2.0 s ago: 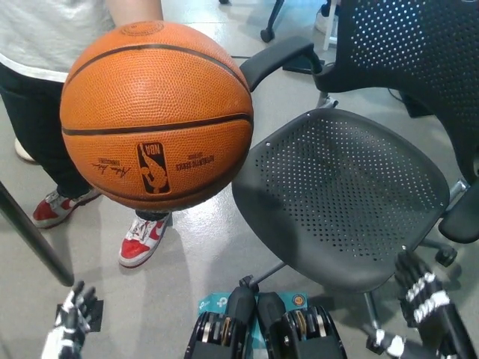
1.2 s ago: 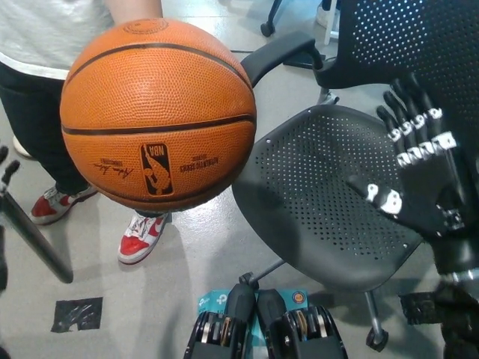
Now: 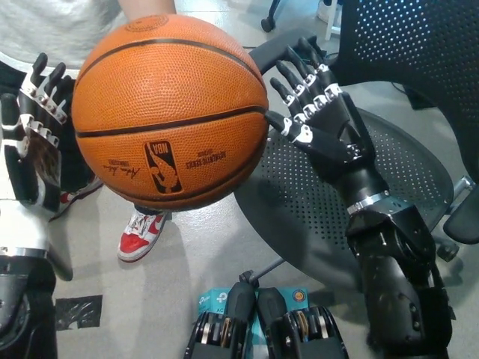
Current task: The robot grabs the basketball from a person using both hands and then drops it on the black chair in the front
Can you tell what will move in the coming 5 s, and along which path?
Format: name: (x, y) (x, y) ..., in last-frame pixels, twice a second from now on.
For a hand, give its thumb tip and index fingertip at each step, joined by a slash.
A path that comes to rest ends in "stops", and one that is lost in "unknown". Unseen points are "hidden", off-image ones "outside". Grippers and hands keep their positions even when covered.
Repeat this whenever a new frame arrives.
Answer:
orange basketball: (170, 113) (171, 116) (180, 120) (185, 123) (188, 126) (194, 126) (210, 129) (219, 139) (219, 140) (217, 132) (234, 82)
left robot hand: (7, 94)/(43, 54) (12, 99)/(46, 58) (21, 104)/(55, 62) (28, 110)/(61, 68) (33, 114)/(66, 73) (52, 120)/(78, 78) (106, 125)/(112, 88) (154, 117)/(141, 92) (157, 114)/(141, 95) (150, 109)/(138, 94) (154, 53)/(143, 34)
right robot hand: (265, 114)/(271, 80) (286, 115)/(270, 64) (263, 135)/(272, 87) (277, 115)/(306, 61) (279, 107)/(313, 51) (278, 108)/(295, 66) (283, 109)/(287, 72) (278, 117)/(293, 89) (269, 115)/(290, 95) (261, 102)/(290, 81) (283, 49)/(318, 22)
person's hand: outside outside outside outside outside outside outside (189, 122)/(215, 153) (190, 123)/(215, 155) (183, 120)/(204, 153) (150, 142)/(162, 163)

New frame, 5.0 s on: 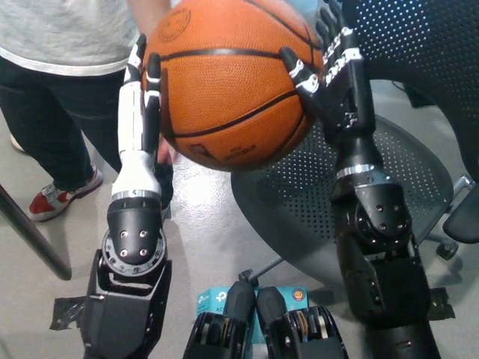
orange basketball: (234, 82) (278, 51) (352, 61) (365, 83) (364, 91) (363, 110) (384, 118) (383, 143) (362, 127) (381, 131) (397, 149)
left robot hand: (154, 53)/(143, 34) (204, 10)/(186, 0) (300, 3)/(275, 9) (320, 32)/(296, 47) (321, 39)/(299, 56) (314, 56)/(298, 80) (336, 56)/(322, 78) (349, 45)/(336, 65) (330, 20)/(324, 29) (252, 129)/(252, 92) (134, 270)/(126, 239)
right robot hand: (283, 49)/(318, 22) (333, 7)/(372, 0) (408, 9)/(434, 0) (414, 37)/(443, 47) (413, 44)/(440, 55) (410, 60)/(439, 67) (436, 51)/(466, 62) (456, 35)/(478, 49) outside (459, 114)/(478, 93) (370, 308)/(410, 245)
person's hand: (150, 142)/(162, 163) (92, 137)/(97, 147) (67, 104)/(88, 121) (73, 102)/(93, 122) (74, 102)/(93, 121) (74, 102)/(93, 121) (74, 102)/(93, 122) (76, 101)/(94, 120) (81, 94)/(94, 110) (71, 101)/(95, 111) outside

